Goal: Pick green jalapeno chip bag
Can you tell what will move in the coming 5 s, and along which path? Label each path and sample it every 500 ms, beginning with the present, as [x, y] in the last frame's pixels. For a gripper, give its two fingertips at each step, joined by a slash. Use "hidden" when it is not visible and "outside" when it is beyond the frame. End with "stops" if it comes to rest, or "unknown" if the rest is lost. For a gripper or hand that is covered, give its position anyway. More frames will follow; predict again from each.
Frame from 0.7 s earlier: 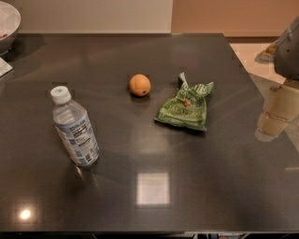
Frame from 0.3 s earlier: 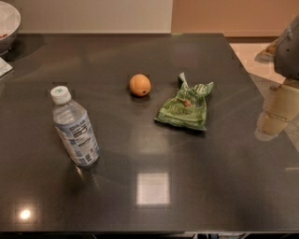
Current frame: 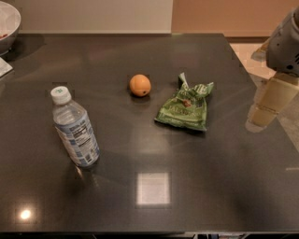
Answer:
green jalapeno chip bag: [186, 105] [186, 105] [186, 105] [186, 105] [186, 105] [186, 105] [186, 105] [192, 100] [198, 95] [200, 91] [202, 84]
robot gripper: [254, 128]/[254, 57] [230, 113]/[241, 56] [208, 105]/[225, 58] [189, 102]/[209, 61] [178, 101]/[198, 65] [172, 104]/[192, 71] [169, 107]/[187, 76] [177, 102]/[188, 84] [184, 98]/[189, 91] [187, 92]/[192, 86] [189, 84]/[194, 77]

